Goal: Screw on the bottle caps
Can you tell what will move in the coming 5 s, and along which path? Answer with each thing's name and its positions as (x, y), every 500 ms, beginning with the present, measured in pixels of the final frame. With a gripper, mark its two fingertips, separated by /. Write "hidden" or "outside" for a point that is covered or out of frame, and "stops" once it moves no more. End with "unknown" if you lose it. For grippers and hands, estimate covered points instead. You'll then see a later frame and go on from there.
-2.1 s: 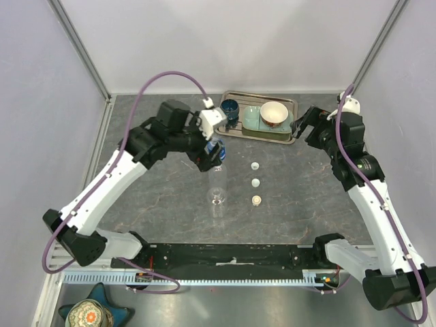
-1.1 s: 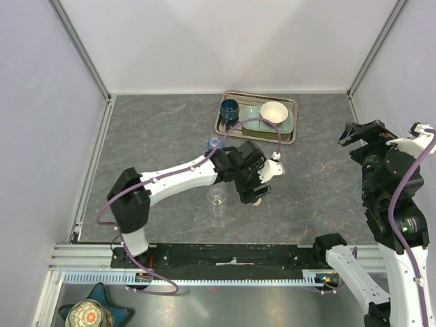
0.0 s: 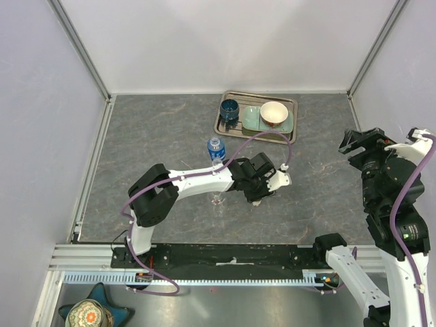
cream bottle cap: (256, 200) (256, 200) (258, 200) (256, 199) (259, 152) (243, 124) (244, 127) (243, 127) (243, 126) stops
robot's left gripper: (257, 192)/(259, 201) (257, 195)/(258, 199) (259, 196)/(259, 196) (256, 196)/(256, 196) (256, 132)/(256, 132) (238, 118)/(238, 118) (240, 121)/(240, 121) (240, 123)/(240, 123) (239, 123)/(239, 123) (238, 123)/(238, 123) (228, 124)/(230, 125)
robot's right gripper: (349, 129)/(368, 141) (347, 129)/(365, 141) (345, 131)/(363, 142) (342, 132)/(359, 142) (307, 136)/(329, 139) (271, 135)/(284, 114) (243, 145)/(255, 117) (234, 138)/(247, 117) (238, 130)/(246, 119) (239, 128)/(245, 120) (237, 126)/(243, 118)

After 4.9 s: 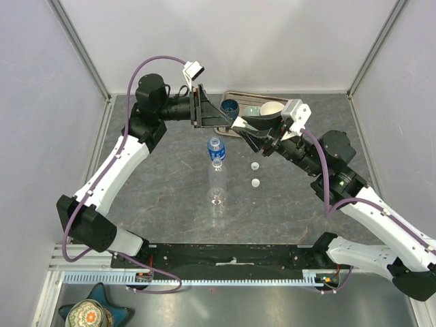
cream bottle cap: (239, 123) (255, 126) (259, 127) (261, 126) (264, 126) (268, 126) (277, 127) (283, 127) stops
clear round bottle: (217, 202) (217, 202) (217, 202) (217, 202) (218, 202) (221, 205) (216, 212) (214, 216) (213, 221) (214, 230) (216, 242)
robot's left gripper: (232, 123)/(233, 123) (207, 169)/(212, 183) (207, 183)/(213, 198) (213, 183)/(219, 197) (219, 186)/(223, 195) (232, 190)/(234, 197) (244, 210)/(245, 217) (244, 219)/(244, 226) (242, 212)/(243, 233) (240, 205)/(241, 229) (206, 229)/(203, 253)
robot's right gripper: (236, 125)/(242, 117) (253, 127)/(260, 119) (255, 128)/(262, 120) (257, 127)/(264, 120) (259, 128)/(266, 120) (262, 128)/(270, 120) (271, 127)/(278, 121) (278, 126)/(286, 120) stops

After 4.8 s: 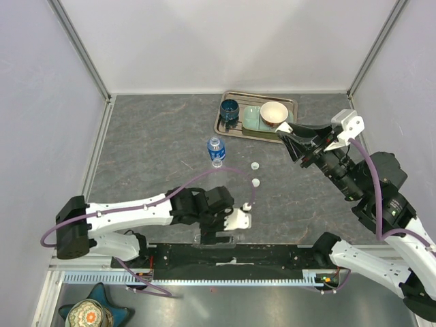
cream bottle cap: (284, 129) (283, 127) (280, 130) (271, 139) (249, 159) (237, 171) (232, 173) (229, 176) (230, 181) (230, 184) (229, 175)
clear round bottle: (217, 239) (214, 249) (213, 249) (211, 235) (206, 197) (203, 173) (201, 180) (199, 184) (197, 180) (195, 178) (193, 179)
robot's left gripper: (218, 216)/(217, 241) (209, 228)/(206, 253) (207, 231)/(204, 250) (204, 209)/(205, 227) (189, 163)/(196, 183) (186, 169)/(192, 189) (187, 174)/(191, 194) (187, 177)/(188, 198) (186, 177)/(187, 197) (185, 169)/(188, 189) (185, 170)/(188, 191)
robot's right gripper: (279, 129)/(287, 123) (277, 128)/(285, 122) (277, 129)/(285, 122) (264, 141)/(271, 135) (238, 170)/(241, 162) (239, 174)/(241, 165) (232, 172)/(234, 164) (228, 182)/(229, 174) (228, 185)/(229, 176) (230, 188)/(231, 179) (230, 178)/(231, 169)

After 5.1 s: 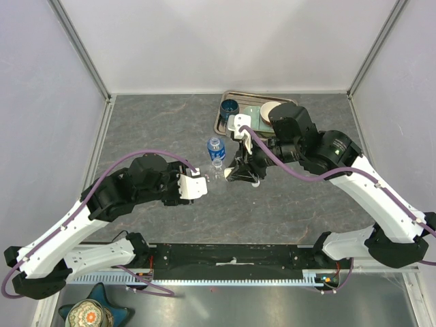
cream bottle cap: (229, 173) (227, 175) (225, 174) (222, 176) (218, 171) (214, 164) (214, 152) hidden hidden (194, 155) (194, 174)
clear round bottle: (193, 180) (193, 181) (193, 181) (193, 181) (192, 177) (191, 173) (195, 166) (193, 164) (192, 163) (193, 174) (193, 194)
robot's left gripper: (185, 170)/(188, 191) (185, 172)/(188, 192) (184, 173)/(187, 194) (182, 175)/(185, 195) (179, 169)/(183, 189) (175, 162)/(182, 182) (184, 161)/(194, 179) (187, 159)/(199, 175) (193, 153)/(205, 170) (200, 171)/(207, 191) (207, 200)/(204, 223)
robot's right gripper: (229, 177)/(230, 168) (227, 179)/(228, 170) (224, 178)/(226, 170) (221, 180)/(222, 172) (217, 175)/(219, 168) (212, 166)/(215, 161) (210, 151)/(216, 146) (206, 146)/(213, 142) (186, 141)/(200, 131) (191, 131)/(203, 110) (207, 167)/(197, 139)

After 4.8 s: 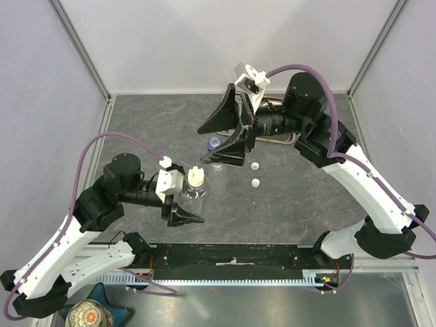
cream bottle cap: (196, 176) (192, 169) (195, 162) (193, 155) (193, 135) (177, 123) (173, 125) (188, 155) (189, 171) (187, 178) (186, 177)
clear round bottle: (193, 195) (193, 192) (195, 187) (194, 181) (192, 161) (178, 151) (175, 152) (187, 178) (188, 194) (186, 202) (185, 201)
robot's left gripper: (207, 196)/(205, 219) (211, 196)/(207, 218) (213, 192)/(210, 214) (211, 185)/(210, 207) (199, 163)/(208, 180) (180, 152)/(195, 165) (175, 148)/(191, 160) (202, 172)/(207, 192) (208, 205)/(198, 227) stops
robot's right gripper: (203, 158)/(199, 131) (205, 177)/(190, 149) (194, 174)/(185, 156) (189, 162)/(186, 152) (191, 140)/(194, 131) (173, 126)/(184, 122) (165, 131)/(195, 120) (200, 155)/(209, 125) (195, 187)/(184, 158) (195, 185)/(183, 165) (190, 183)/(180, 167)

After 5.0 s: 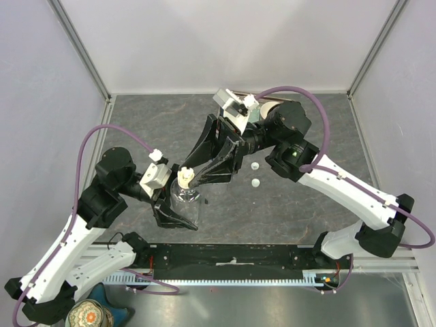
cream bottle cap: (186, 177) (185, 172) (188, 146) (188, 146) (187, 153) (185, 162) (176, 184) (177, 189) (180, 184) (180, 180) (182, 172)
clear round bottle: (185, 201) (186, 197) (188, 171) (189, 170) (188, 175) (187, 183) (182, 203) (183, 207) (185, 203) (185, 200) (186, 193)
robot's left gripper: (208, 203)/(199, 226) (208, 197)/(202, 220) (202, 169)/(207, 189) (184, 156)/(197, 171) (176, 147)/(191, 159) (207, 189)/(205, 211) (205, 213)/(191, 235) (206, 210)/(193, 233) (209, 202)/(199, 225) (208, 200)/(200, 223) (208, 187)/(204, 210)
robot's right gripper: (189, 182)/(180, 168) (187, 176)/(183, 168) (189, 150)/(190, 142) (172, 138)/(180, 133) (159, 167)/(188, 146) (214, 187)/(217, 149) (197, 192)/(187, 162) (189, 192)/(176, 170) (183, 189)/(173, 174) (180, 188)/(174, 177) (181, 176)/(178, 164)

